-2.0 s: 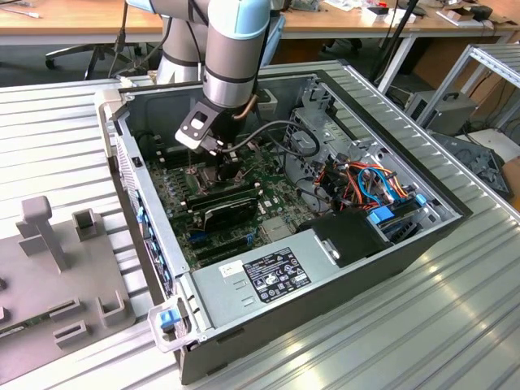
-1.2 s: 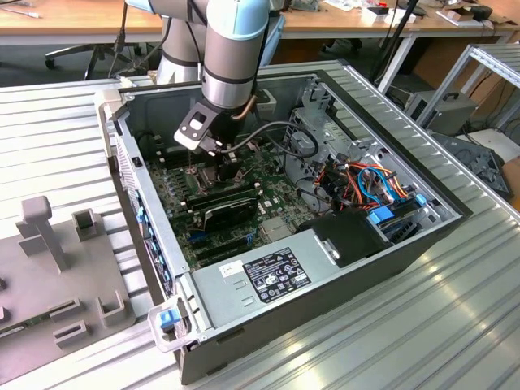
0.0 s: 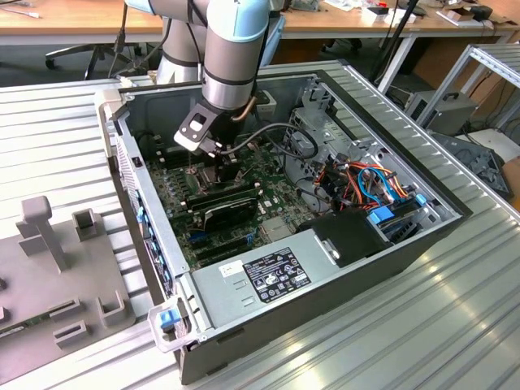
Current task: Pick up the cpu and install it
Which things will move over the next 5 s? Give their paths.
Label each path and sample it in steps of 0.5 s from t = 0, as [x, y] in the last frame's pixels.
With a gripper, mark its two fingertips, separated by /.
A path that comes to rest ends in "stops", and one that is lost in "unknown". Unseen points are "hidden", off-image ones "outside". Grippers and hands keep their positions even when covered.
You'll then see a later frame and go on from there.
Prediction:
gripper: [220, 184]/[211, 166] [220, 184]/[211, 166] [220, 182]/[211, 164] [221, 181]/[211, 162] [218, 177]/[214, 168] [216, 173]/[215, 171] [215, 173]/[215, 173] [216, 173]/[216, 173] [218, 168]/[218, 168] [223, 165]/[223, 165] [228, 155]/[228, 155]

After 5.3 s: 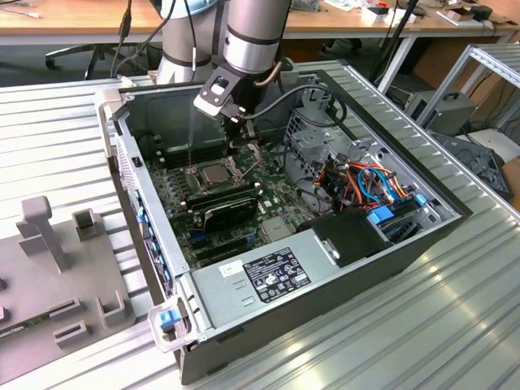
gripper: [232, 152]/[232, 152] [232, 152]/[232, 152] [232, 152]/[232, 152] [234, 151]/[234, 151] [242, 145]/[242, 145] [256, 140]/[256, 140] [267, 138]/[267, 138] [266, 142]/[266, 142] [264, 144]/[264, 144] [261, 145]/[261, 144] [259, 145]/[259, 145]

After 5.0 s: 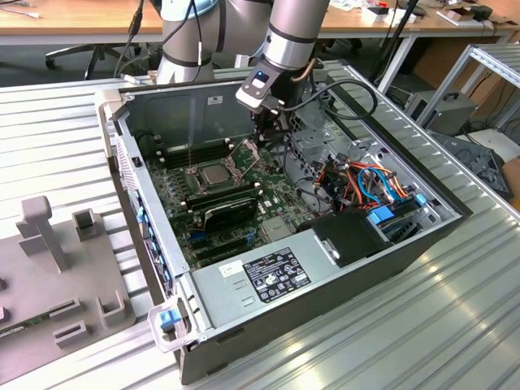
gripper: [259, 145]/[259, 145] [258, 145]/[258, 145] [258, 145]/[258, 145] [256, 145]/[256, 145] [255, 146]/[254, 145] [254, 145]/[253, 145] [252, 145]/[252, 145] [250, 146]/[249, 146] [246, 147]/[246, 147] [244, 147]/[244, 147] [242, 148]/[242, 147]

